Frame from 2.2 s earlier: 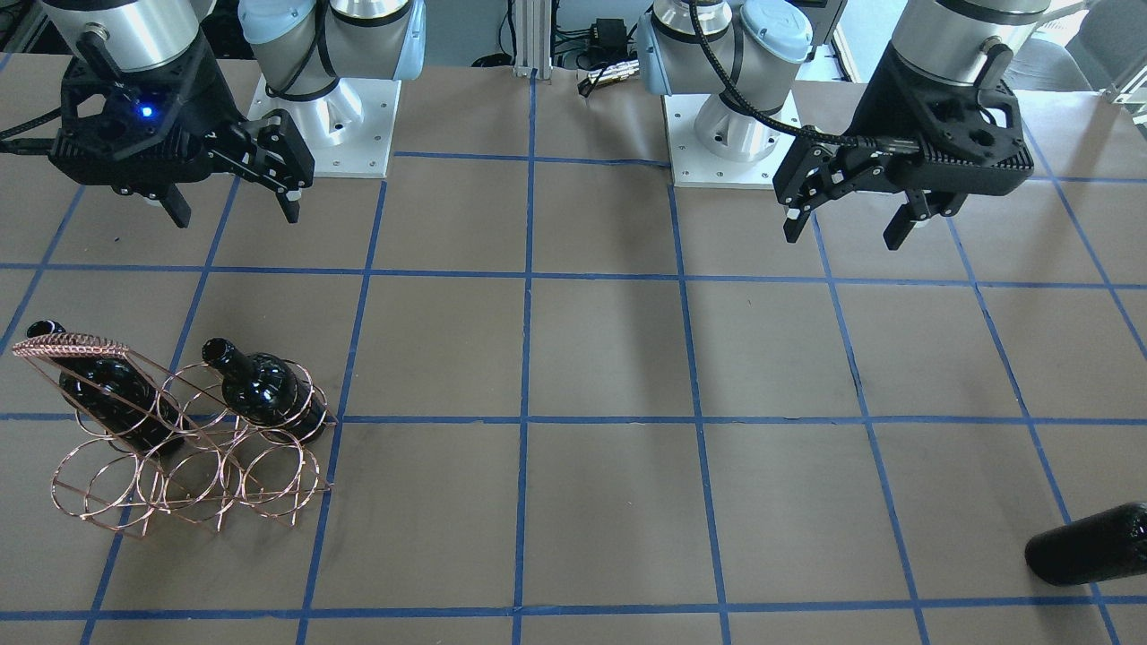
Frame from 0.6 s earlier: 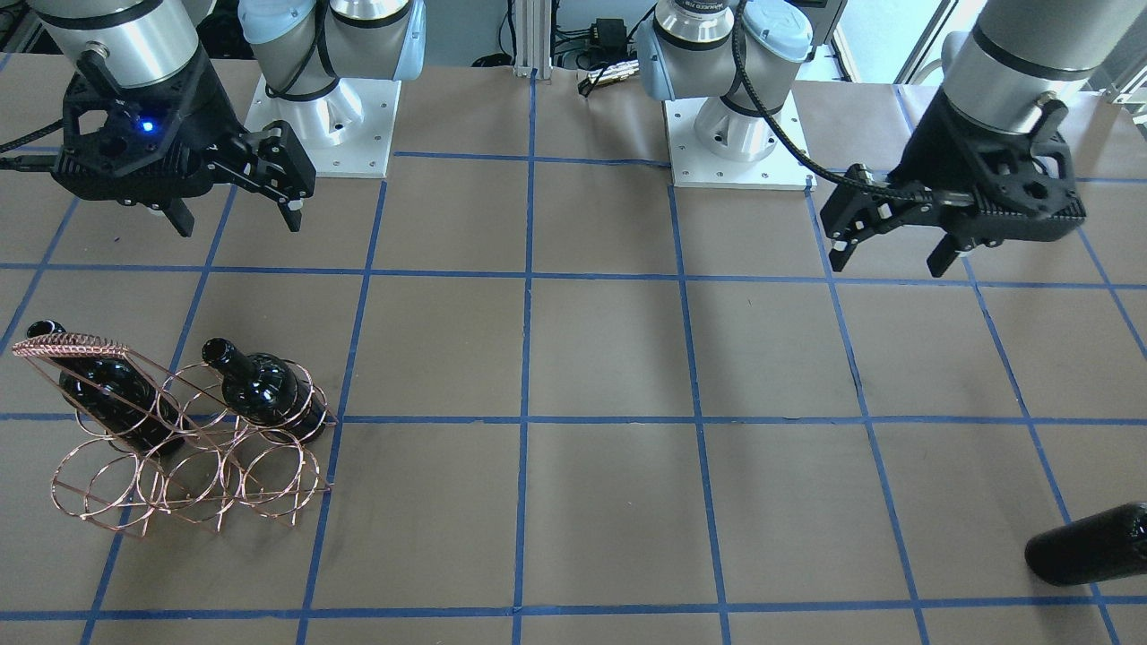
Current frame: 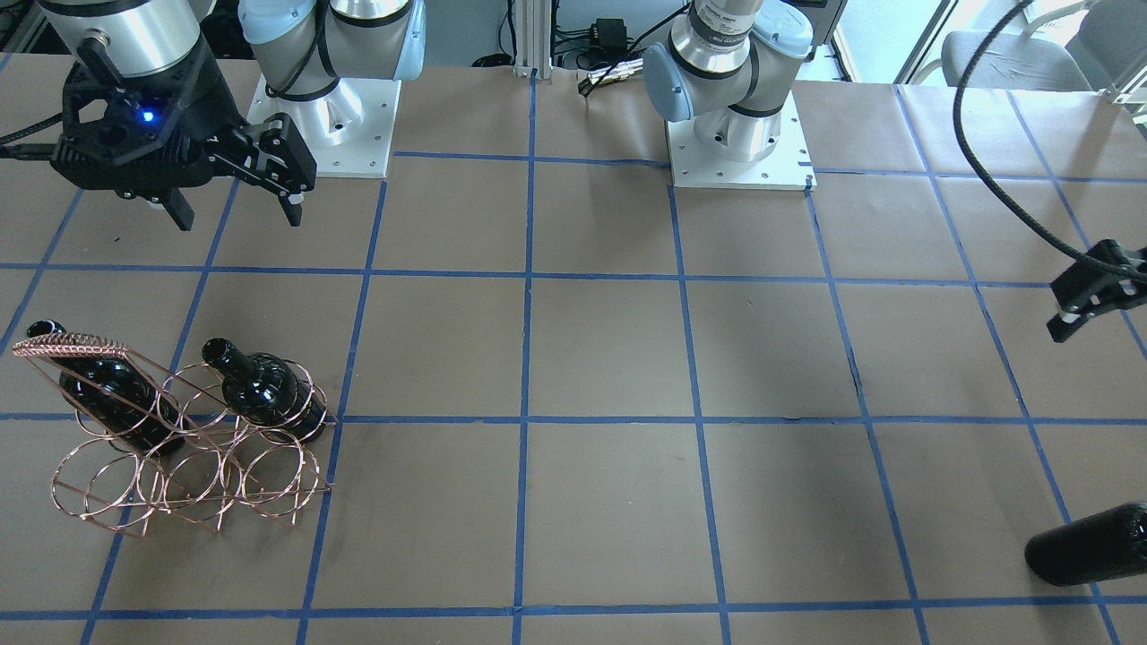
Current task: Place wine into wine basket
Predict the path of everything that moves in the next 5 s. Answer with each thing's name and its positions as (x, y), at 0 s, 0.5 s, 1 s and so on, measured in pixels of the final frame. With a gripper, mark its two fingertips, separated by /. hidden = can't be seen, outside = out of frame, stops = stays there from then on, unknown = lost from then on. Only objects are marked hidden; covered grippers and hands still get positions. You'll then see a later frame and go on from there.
dark wine bottle: (1106, 541) (1106, 541) (1106, 541) (1106, 541) (1107, 541) (1108, 541) (1109, 541) (1087, 523) (1061, 502) (933, 450) (808, 400)
robot's left gripper: outside/(1053, 335) outside outside outside outside outside outside outside outside (1025, 435)/(996, 435) (824, 361)/(796, 359)

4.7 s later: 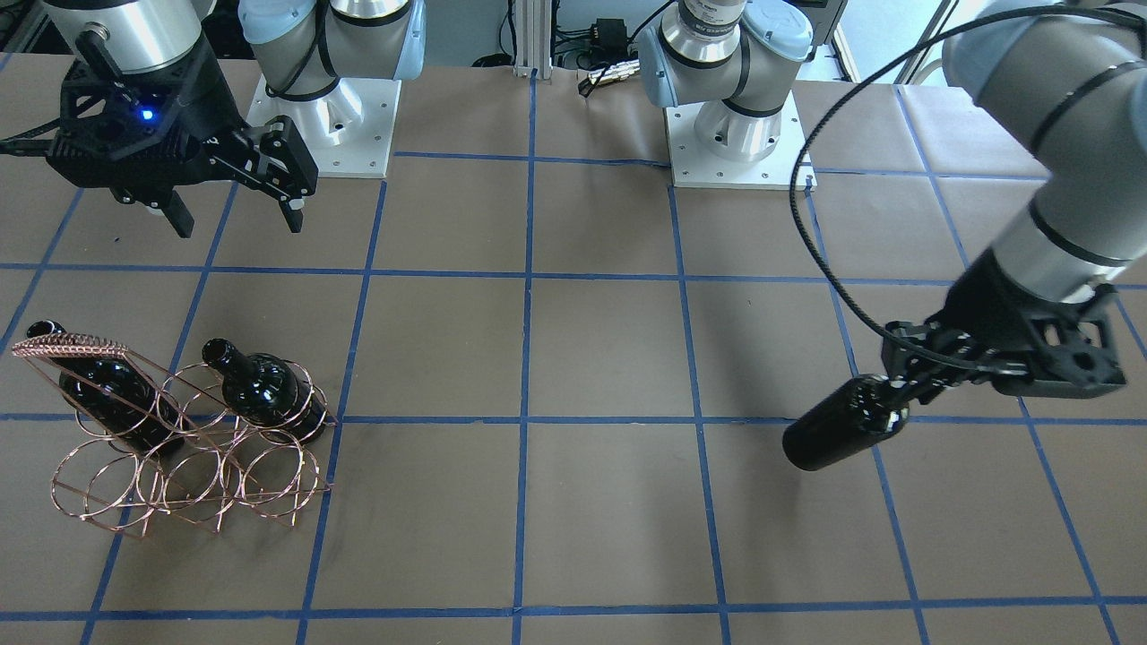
dark wine bottle: (851, 419) (772, 385) (714, 362) (699, 361) (689, 360) stops
robot's left gripper: (921, 398)/(893, 397) (784, 341)/(755, 338) (743, 337)/(715, 334) (725, 338)/(698, 334) (718, 335)/(691, 332) (735, 332)/(682, 325) (781, 322)/(700, 314) (923, 332)/(834, 335) (1047, 331)/(964, 340) stops
robot's right gripper: (293, 229)/(189, 232) (293, 230)/(189, 234) (294, 232)/(190, 235) (294, 232)/(190, 236) (295, 232)/(191, 236) (294, 232)/(191, 235) (308, 233)/(204, 235) (418, 251)/(323, 246) (543, 259)/(453, 247) (664, 256)/(578, 247) (746, 271)/(664, 264)

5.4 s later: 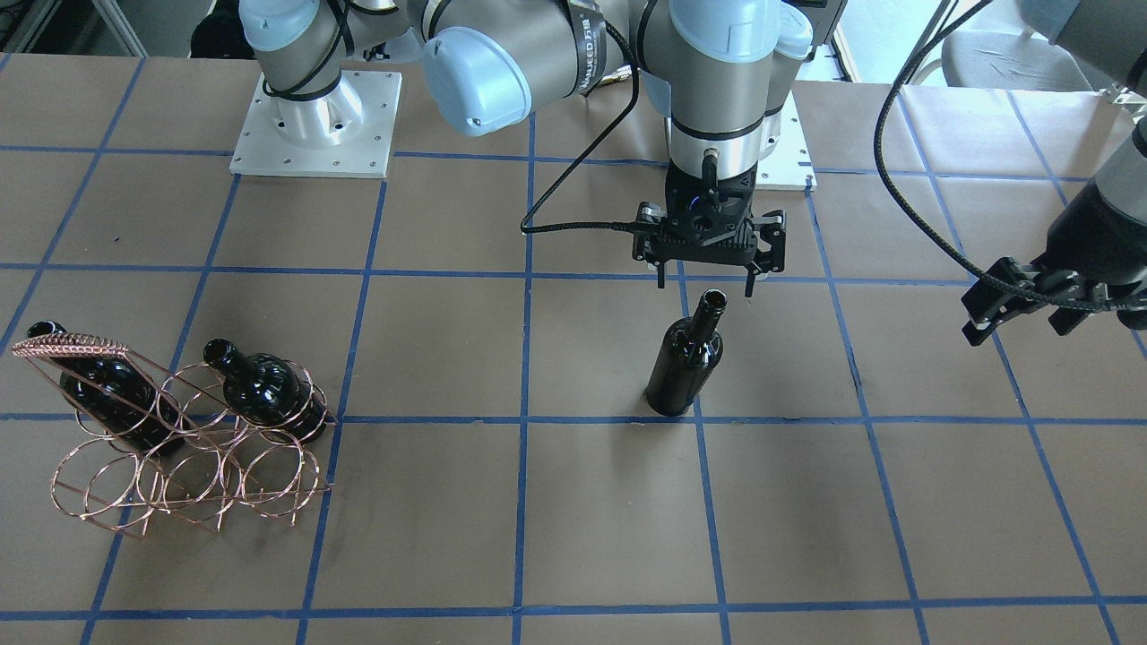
dark wine bottle: (685, 358) (685, 358) (685, 358) (685, 358) (687, 360) (690, 361) (692, 361) (694, 356) (695, 351) (551, 296) (396, 237)
robot's left gripper: (1050, 329)/(971, 339) (1048, 332)/(969, 342) (1043, 336)/(965, 345) (1042, 337)/(964, 345) (1041, 336)/(964, 345) (1041, 336)/(963, 345) (1040, 337)/(963, 346) (1040, 337)/(963, 346) (1040, 337)/(963, 347) (1038, 338)/(961, 347) (983, 336)/(901, 340)
robot's right gripper: (743, 298)/(664, 289) (731, 326)/(656, 317) (726, 330)/(660, 321) (728, 328)/(665, 318) (731, 328)/(678, 319) (724, 329)/(684, 323) (717, 332)/(686, 327) (718, 322)/(690, 319) (711, 310)/(682, 307) (593, 257)/(562, 253) (401, 182)/(367, 177)

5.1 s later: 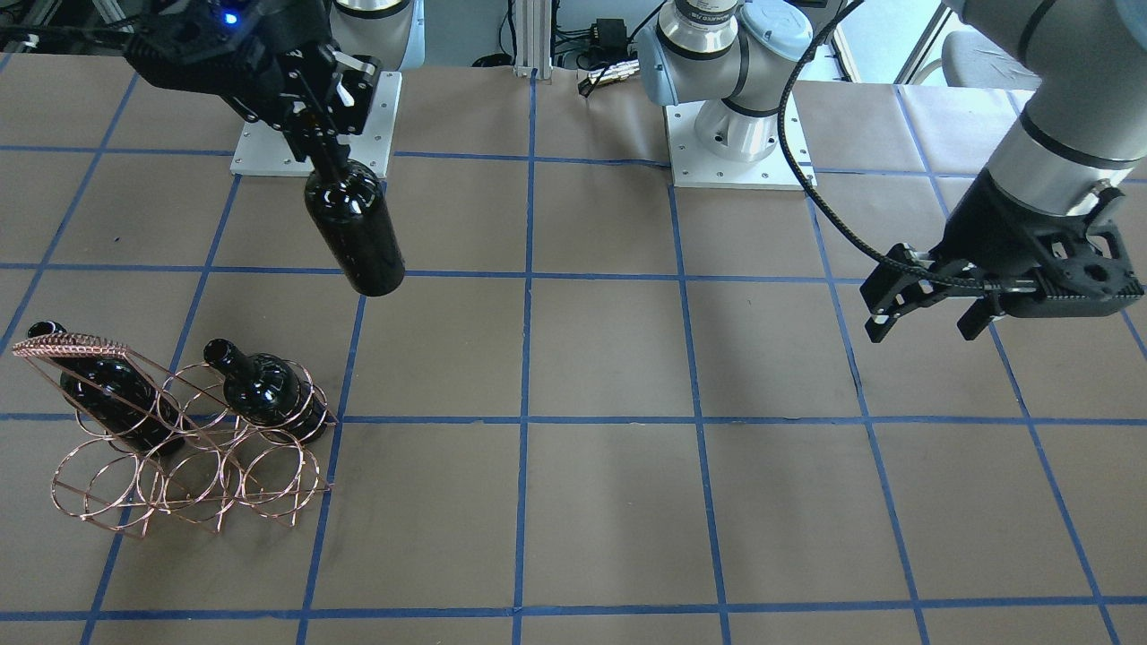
dark wine bottle: (351, 220) (211, 212) (179, 250) (161, 294) (143, 338) (146, 353) (153, 362) stops
robot's left gripper: (961, 334)/(877, 336) (914, 318)/(824, 314) (890, 267)/(802, 261) (885, 255)/(797, 249) (881, 263)/(794, 257) (877, 267)/(792, 261) (880, 269)/(794, 264) (890, 271)/(804, 266) (895, 271)/(810, 267) (895, 273)/(809, 268) (885, 274)/(800, 269)
robot's right gripper: (348, 164)/(313, 159) (175, 143)/(136, 140) (75, 202)/(32, 200) (66, 263)/(22, 263) (74, 287)/(31, 288) (84, 295)/(42, 298) (87, 306)/(47, 310) (92, 317)/(53, 320) (93, 319)/(53, 322) (93, 315)/(53, 318) (89, 309)/(49, 311)

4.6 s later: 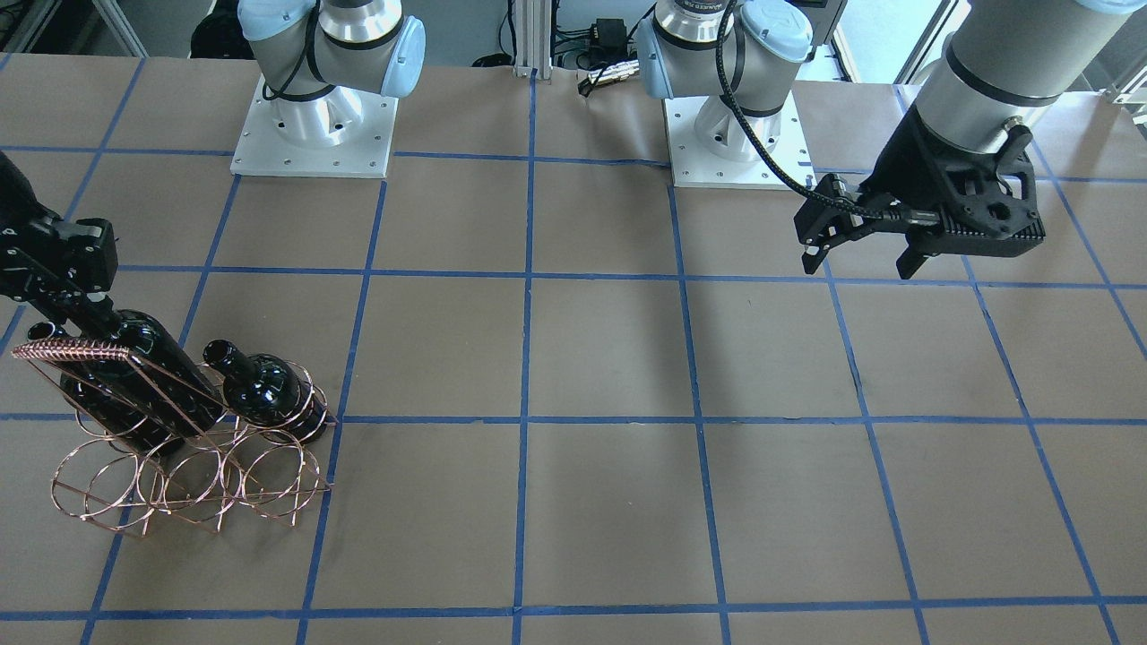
robot's left gripper: (895, 273)/(809, 268) (886, 273)/(801, 268) (909, 256)/(822, 255) (921, 244)/(831, 245) (902, 248)/(814, 249) (883, 254)/(798, 256) (880, 242)/(794, 244) (880, 235)/(795, 237) stops

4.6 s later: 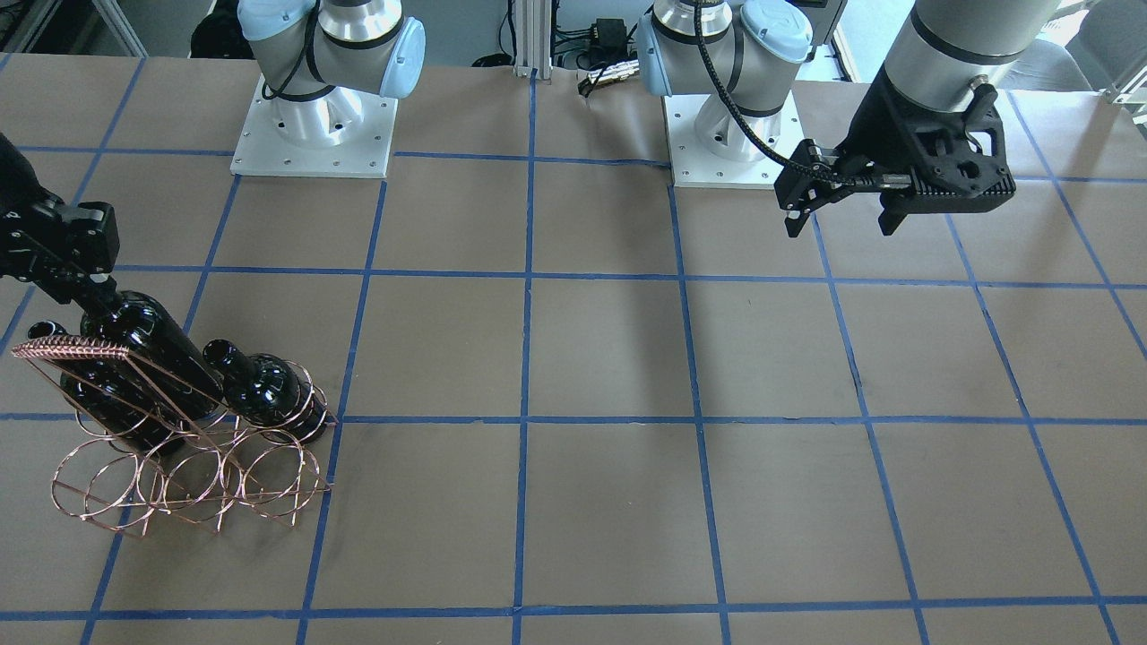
dark wine bottle: (156, 351) (162, 358) (167, 366) (175, 375) (182, 384) stops
robot's right gripper: (97, 294)/(58, 295) (100, 299)/(62, 301) (107, 311)/(70, 313) (119, 339)/(84, 341) (136, 367)/(102, 369) (145, 368)/(113, 369) (135, 359)/(50, 359) (160, 273)/(47, 273) (257, 210)/(149, 212) (267, 200)/(160, 197) (270, 199)/(164, 195)

